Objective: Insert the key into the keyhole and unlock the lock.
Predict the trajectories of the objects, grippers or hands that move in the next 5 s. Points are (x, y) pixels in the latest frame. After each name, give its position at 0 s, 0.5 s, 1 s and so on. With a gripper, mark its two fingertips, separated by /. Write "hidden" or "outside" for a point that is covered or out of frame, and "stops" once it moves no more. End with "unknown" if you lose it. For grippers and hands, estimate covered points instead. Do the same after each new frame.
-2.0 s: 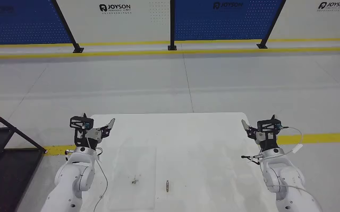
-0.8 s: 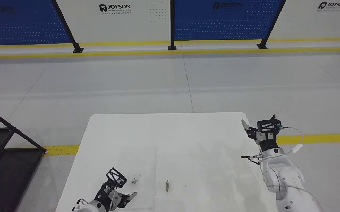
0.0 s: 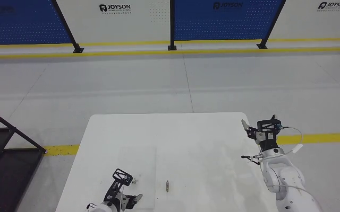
small silver key: (134, 182) (134, 182) hidden hidden hidden (136, 182) (137, 181) (129, 178) (126, 178) stops
robot's left gripper: (117, 182)/(144, 198) (124, 180)/(144, 187) (131, 179)/(141, 182) (135, 180)/(135, 180) (134, 179)/(135, 179) (138, 181)/(138, 181) (138, 180)/(139, 181) (129, 177)/(129, 177) stops
robot's right gripper: (241, 121)/(275, 117) (241, 121)/(275, 117) (241, 121)/(275, 117) (241, 121)/(275, 117) (241, 121)/(275, 117) (241, 121)/(275, 117) (205, 155)/(232, 138) (172, 195)/(190, 167) (165, 202)/(183, 172) (160, 200)/(181, 174) (161, 194)/(176, 177)

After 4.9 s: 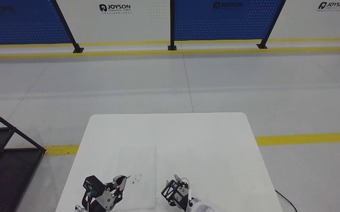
small silver key: (126, 178) (126, 178) (126, 178) (128, 177) (132, 175) (148, 171) (154, 167) (159, 163) (163, 161) stops
brass padlock: (167, 186) (167, 185) (167, 183) (170, 177) (173, 170) (176, 160) (178, 156) stops
robot's left gripper: (127, 177)/(127, 177) (127, 177)/(127, 177) (127, 177)/(127, 177) (127, 177)/(127, 177) (132, 173)/(132, 173) (148, 170)/(148, 170) (153, 165)/(153, 165) (158, 161)/(158, 162) (163, 159)/(163, 160) (164, 158)/(164, 158) (162, 157)/(162, 157)
robot's right gripper: (161, 196)/(178, 175) (163, 189)/(171, 180) (165, 182)/(165, 182) (170, 173)/(170, 172) (169, 167)/(170, 166) (173, 157)/(173, 157) (174, 155)/(174, 154) stops

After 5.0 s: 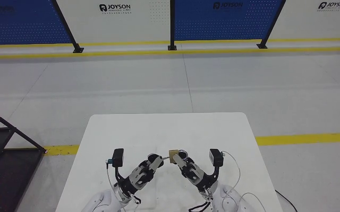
small silver key: (164, 158) (164, 159) (166, 160) (168, 161) stops
robot's left gripper: (162, 157)/(162, 157) (162, 157)/(162, 158) (163, 159)/(164, 159) (164, 159)/(164, 159) (166, 161)/(166, 161) (165, 158)/(166, 164) (165, 160)/(166, 164) (166, 162)/(167, 162) (168, 162)/(168, 163) (168, 162)/(168, 163) (167, 160)/(169, 166)

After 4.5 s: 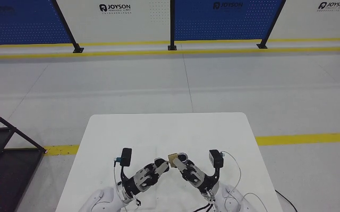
brass padlock: (177, 160) (177, 159) (177, 159) (178, 158) (178, 158) (178, 157) (177, 157) (179, 157) (181, 157) (182, 157) (185, 156)
robot's left gripper: (168, 162)/(168, 163) (167, 160)/(169, 166) (167, 162)/(168, 162) (168, 160)/(168, 160) (169, 161)/(169, 161) (168, 162)/(169, 162) (168, 162)/(168, 162) (170, 162)/(170, 162) (169, 160)/(169, 161) (164, 155)/(176, 167) (142, 154)/(166, 184)
robot's right gripper: (173, 158)/(173, 158) (173, 157)/(173, 157) (173, 157)/(173, 157) (173, 158)/(173, 157) (173, 158)/(173, 157) (174, 156)/(173, 156) (173, 156)/(173, 155) (174, 156)/(174, 156) (174, 157)/(174, 156) (175, 156)/(175, 156) (179, 155)/(179, 155)

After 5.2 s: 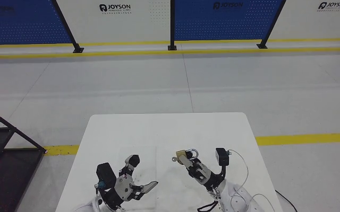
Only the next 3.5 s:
small silver key: (177, 158) (170, 161) (164, 163) (157, 166) (154, 167) (156, 169) (157, 176) (155, 176)
brass padlock: (186, 156) (178, 158) (170, 160) (162, 162) (159, 162) (158, 164) (153, 171) (149, 173)
robot's left gripper: (137, 155)/(158, 185) (137, 155)/(158, 185) (129, 153)/(151, 180) (114, 153)/(134, 177) stops
robot's right gripper: (179, 155)/(179, 155) (178, 155)/(178, 154) (170, 158)/(170, 157) (157, 163)/(157, 162) (153, 164)/(153, 163) (151, 168)/(158, 163) (153, 171)/(165, 161) (166, 177)/(177, 158)

